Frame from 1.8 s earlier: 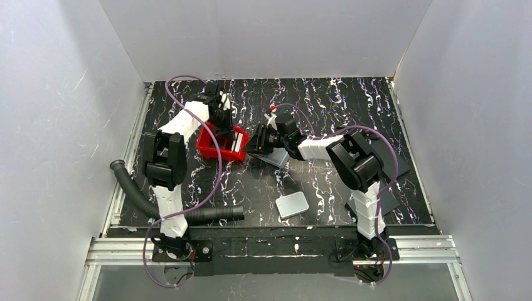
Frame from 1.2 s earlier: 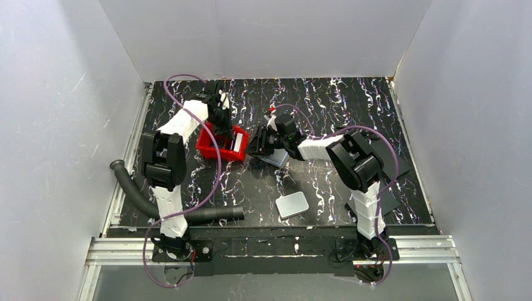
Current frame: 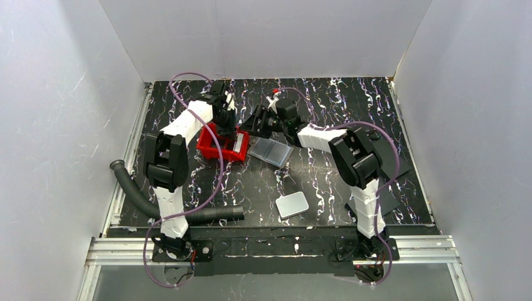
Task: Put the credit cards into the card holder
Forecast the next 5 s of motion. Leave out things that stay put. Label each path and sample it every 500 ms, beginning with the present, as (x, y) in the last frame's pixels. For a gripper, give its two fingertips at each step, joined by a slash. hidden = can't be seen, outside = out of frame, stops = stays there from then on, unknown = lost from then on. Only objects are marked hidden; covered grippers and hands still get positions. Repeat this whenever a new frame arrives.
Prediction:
black credit card: (232, 141) (232, 141) (232, 141) (232, 141) (232, 141) (233, 140) (233, 138) (236, 134) (257, 132) (278, 131) (288, 142)
robot's left gripper: (236, 140)/(236, 140) (235, 138)/(235, 138) (236, 137)/(236, 137) (236, 138)/(236, 138) (237, 138)/(237, 138) (236, 138)/(236, 138) (236, 132)/(236, 132) (231, 132)/(231, 132) (243, 105)/(243, 105) (263, 116)/(263, 116) (256, 124)/(266, 120)
robot's right gripper: (239, 129)/(248, 133) (239, 135)/(249, 140) (238, 134)/(247, 140) (239, 132)/(248, 139) (239, 133)/(247, 139) (237, 133)/(247, 139) (238, 137)/(250, 140) (240, 124)/(252, 128) (264, 126)/(270, 129) (271, 123)/(270, 125) (288, 135)/(288, 135)

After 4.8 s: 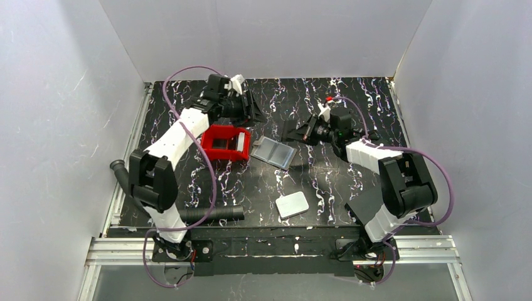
black credit card: (289, 131) (287, 151) (281, 152) (280, 153) (280, 155) (280, 154) (279, 153) stops
robot's left gripper: (256, 124)/(266, 120) (268, 139)/(268, 139) (260, 144)/(260, 144) (260, 149)/(260, 149) stops
robot's right gripper: (288, 136)/(288, 136) (284, 154)/(284, 154) (277, 155)/(277, 155) (278, 158)/(278, 158) (278, 157)/(278, 157) (279, 158)/(279, 158) (277, 154)/(277, 154) (275, 152)/(275, 152) (275, 149)/(279, 152) (276, 149)/(280, 151) (276, 150)/(276, 150)

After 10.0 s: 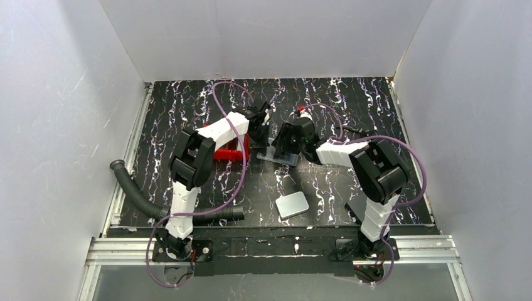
black credit card: (283, 150) (283, 150) (283, 150) (281, 151) (281, 152) (282, 153) (283, 154) (282, 155) (282, 156) (283, 158) (286, 162)
robot's right gripper: (274, 144)/(284, 146) (277, 146)/(289, 148) (282, 148)/(288, 149) (283, 148)/(283, 149) (282, 150)/(282, 150) (279, 150)/(279, 150) (278, 148)/(282, 151) (274, 149)/(278, 151) (276, 151)/(281, 152) (273, 151)/(277, 154) (274, 154)/(284, 158)

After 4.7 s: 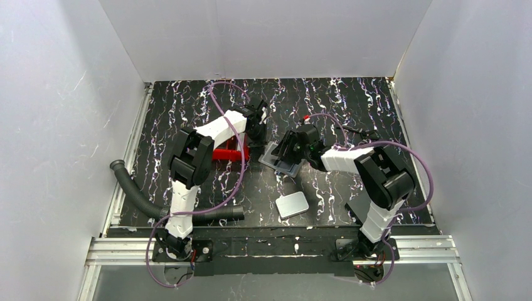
black credit card: (284, 159) (287, 163) (289, 163) (294, 165) stops
robot's left gripper: (263, 153)/(263, 153) (263, 156)/(263, 156) (264, 161)/(264, 161) (264, 162)/(264, 162) (266, 161)/(266, 160) (268, 164)/(268, 164) (267, 164)/(267, 164) (266, 154)/(272, 153) (262, 168)/(268, 167) (276, 165)/(276, 165) (275, 166)/(276, 166)
robot's right gripper: (273, 152)/(282, 156) (276, 159)/(282, 161) (276, 156)/(281, 159) (284, 150)/(298, 151) (289, 156)/(297, 158) (277, 162)/(285, 165) (275, 162)/(283, 164) (303, 156)/(316, 160) (300, 155)/(309, 160) (301, 150)/(310, 155) (298, 151)/(305, 156)

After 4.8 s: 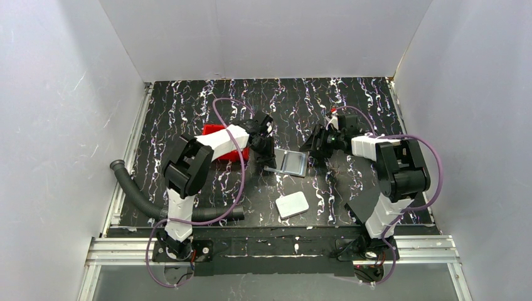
grey folding card holder: (287, 162) (287, 162) (280, 156) (272, 149) (265, 145) (263, 148) (261, 152) (262, 146) (267, 127) (269, 115) (269, 112)
black credit card: (295, 165) (295, 165) (290, 156) (284, 147) (279, 140) hidden hidden hidden hidden hidden hidden
robot's left gripper: (275, 166)/(275, 166) (275, 166)/(276, 166) (273, 167)/(278, 166) (236, 129)/(246, 125) (238, 140)/(244, 137) (254, 155)/(257, 154) (254, 157)/(255, 156) (256, 150)/(257, 150) (260, 136)/(261, 136) (258, 112)/(259, 112) (260, 104)/(260, 104)
robot's right gripper: (301, 149)/(310, 153) (297, 153)/(303, 159) (292, 160)/(293, 161) (288, 149)/(289, 149) (274, 143)/(274, 143) (274, 153)/(274, 153) (273, 157)/(274, 156) (264, 163)/(271, 155) (267, 150)/(274, 151) (296, 113)/(296, 124) (280, 107)/(274, 116)

